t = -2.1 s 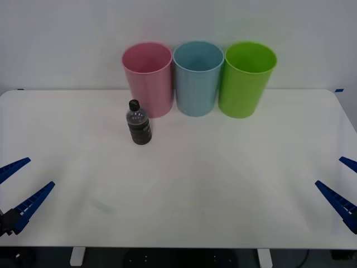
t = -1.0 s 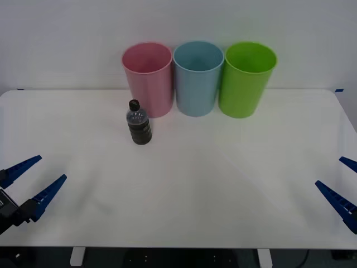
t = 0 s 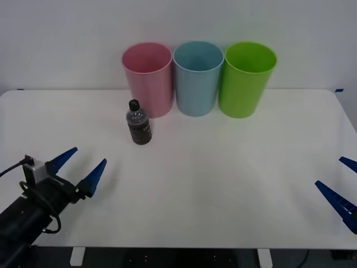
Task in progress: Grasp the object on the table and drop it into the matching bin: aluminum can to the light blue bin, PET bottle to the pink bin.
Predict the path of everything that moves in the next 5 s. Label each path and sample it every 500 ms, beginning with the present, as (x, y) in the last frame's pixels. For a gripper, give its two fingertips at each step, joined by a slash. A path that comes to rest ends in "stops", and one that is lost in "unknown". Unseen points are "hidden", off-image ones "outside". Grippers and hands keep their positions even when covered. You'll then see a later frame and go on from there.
PET bottle with black cap: (139, 124) (139, 124) (139, 124) (139, 124) (139, 124) (139, 124) (139, 124) (128, 122) (106, 118) (84, 106) (68, 80)
robot's left gripper: (103, 159)/(76, 149) (123, 147)/(97, 138) (137, 138)/(112, 129) (142, 133)/(117, 124) (152, 126)/(127, 117) (154, 124)/(130, 114) (146, 121)/(137, 117) (143, 120)/(137, 118) (116, 116)/(111, 114) (86, 105)/(80, 103) (78, 73)/(72, 72)

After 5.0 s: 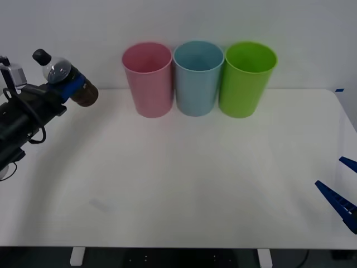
PET bottle with black cap: (68, 80) (81, 42) (113, 27) (131, 25) (147, 24) (146, 26) (151, 59) (154, 85) stops
robot's left gripper: (78, 73)/(72, 72) (91, 34)/(86, 34) (121, 22)/(116, 21) (146, 20)/(140, 19) (153, 19)/(147, 18) (158, 18)/(140, 16) (157, 22)/(131, 19) (144, 28)/(120, 25) (125, 42)/(102, 39) (101, 68)/(81, 60) (75, 105)/(53, 90)

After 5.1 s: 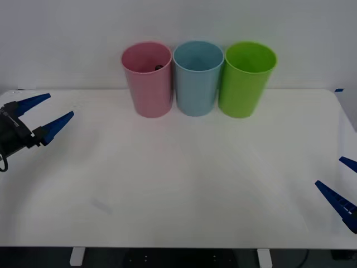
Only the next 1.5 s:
robot's left gripper: (69, 113)/(47, 97) (45, 142)/(22, 122) (21, 169)/outside (17, 181)/outside

